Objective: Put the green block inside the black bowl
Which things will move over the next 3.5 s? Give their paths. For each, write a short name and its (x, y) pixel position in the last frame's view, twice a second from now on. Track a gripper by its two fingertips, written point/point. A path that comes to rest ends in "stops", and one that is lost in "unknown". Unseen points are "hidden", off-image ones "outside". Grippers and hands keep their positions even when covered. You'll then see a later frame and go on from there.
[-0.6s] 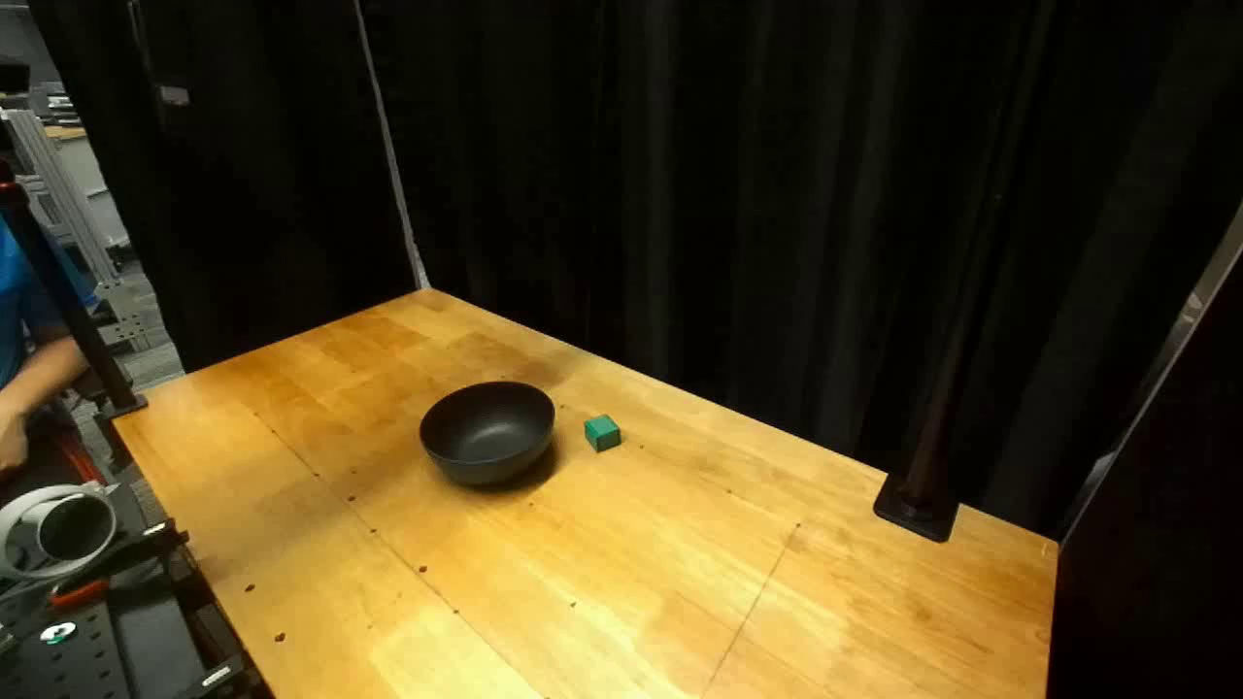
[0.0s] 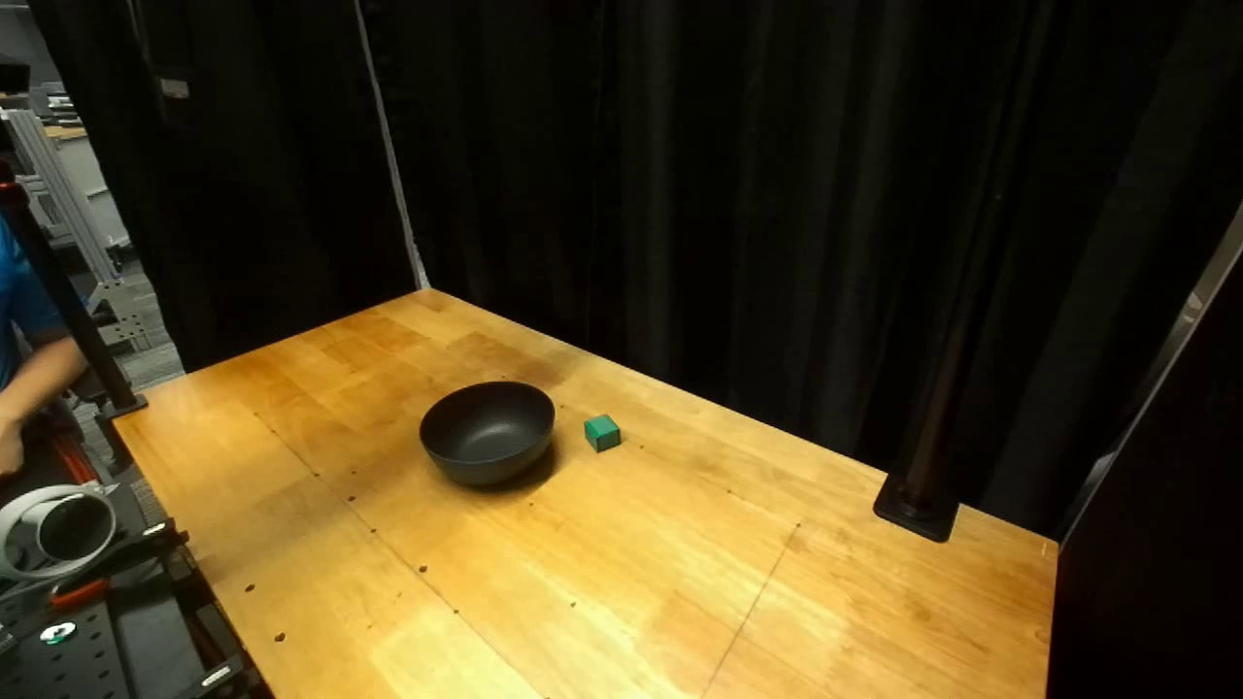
green block: (602, 433) (602, 433) (602, 433) (602, 433) (602, 433) (602, 433) (602, 433) (586, 401)
gripper: (186, 125)/(179, 113) (320, 199)/(305, 185) (477, 273)/(460, 251) (566, 332)/(552, 305) (588, 402)/(580, 368) (600, 445)/(595, 407) (611, 462)/(608, 432) (598, 439)/(599, 420)

